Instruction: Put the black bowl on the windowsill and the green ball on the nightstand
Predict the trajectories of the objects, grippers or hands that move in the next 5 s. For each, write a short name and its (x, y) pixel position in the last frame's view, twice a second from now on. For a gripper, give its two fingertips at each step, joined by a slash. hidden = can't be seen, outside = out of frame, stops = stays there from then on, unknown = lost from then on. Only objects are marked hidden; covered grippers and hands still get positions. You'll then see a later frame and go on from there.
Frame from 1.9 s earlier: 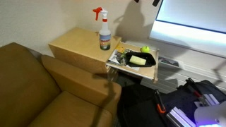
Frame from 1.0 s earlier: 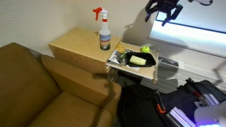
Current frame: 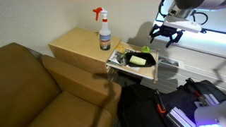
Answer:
black rectangular bowl: (140, 60) (140, 60) (140, 60) (140, 60) (140, 60) (139, 60) (138, 60) (141, 60) (156, 46) (184, 25) (196, 18)
yellow sponge: (138, 60) (138, 60) (138, 60) (138, 60) (138, 60) (139, 60) (141, 58) (145, 56) (162, 42) (191, 20) (204, 13)
gripper: (166, 46)/(151, 42) (162, 55)/(149, 50) (159, 56)/(147, 50) (154, 66)/(143, 60) (152, 70)/(142, 63) (149, 68)/(142, 63) (147, 65)/(146, 64) (150, 62)/(149, 62) (166, 49)/(165, 49) (198, 29)/(198, 28) (206, 25)/(205, 24)

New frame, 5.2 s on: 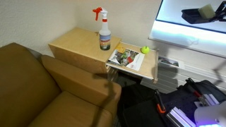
black rectangular bowl: (198, 16) (199, 24) (201, 35) (208, 40) (211, 41) stops
yellow sponge: (207, 12) (206, 21) (206, 32) (214, 38) (216, 40) (217, 42) stops
gripper: (211, 22)/(210, 21) (210, 31)/(209, 30) (207, 40)/(207, 40) (213, 45)/(214, 45) (216, 50)/(216, 48) (207, 37)/(209, 30) (193, 31)/(192, 21) (188, 37)/(184, 27) (163, 48)/(156, 39) (160, 50)/(153, 42) (153, 48)/(147, 41)

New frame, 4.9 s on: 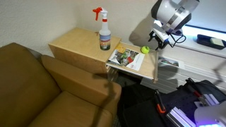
green tennis ball: (145, 50) (145, 50) (144, 49) (143, 49) (141, 48) (140, 48) (139, 47) (128, 33) (124, 30) (117, 31) (115, 34)
gripper: (156, 50)/(149, 42) (151, 48)/(145, 41) (149, 50)/(144, 43) (146, 53)/(142, 46) (143, 53)/(139, 46) (140, 53)/(137, 48) (140, 52)/(137, 48) (126, 38)/(124, 32) (124, 36)/(122, 30) (115, 35)/(114, 30) (113, 38)/(112, 33)

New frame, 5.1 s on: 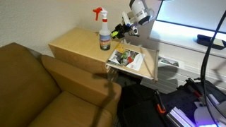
green tennis ball: (115, 34) (112, 38) (111, 38) (111, 40) stops
wooden nightstand drawer: (135, 61) (135, 61) (135, 61) (135, 61) (135, 61) (135, 61) (135, 61) (135, 61) (135, 61) (130, 60) (119, 56)
gripper: (113, 39)/(112, 34) (109, 44)/(108, 39) (109, 43)/(108, 37) (116, 44)/(114, 38) (133, 41)/(129, 36) (155, 46)/(150, 43) (156, 47)/(151, 43) (180, 60)/(174, 54) (187, 65)/(180, 59) (167, 66)/(162, 60) (157, 64)/(151, 59)

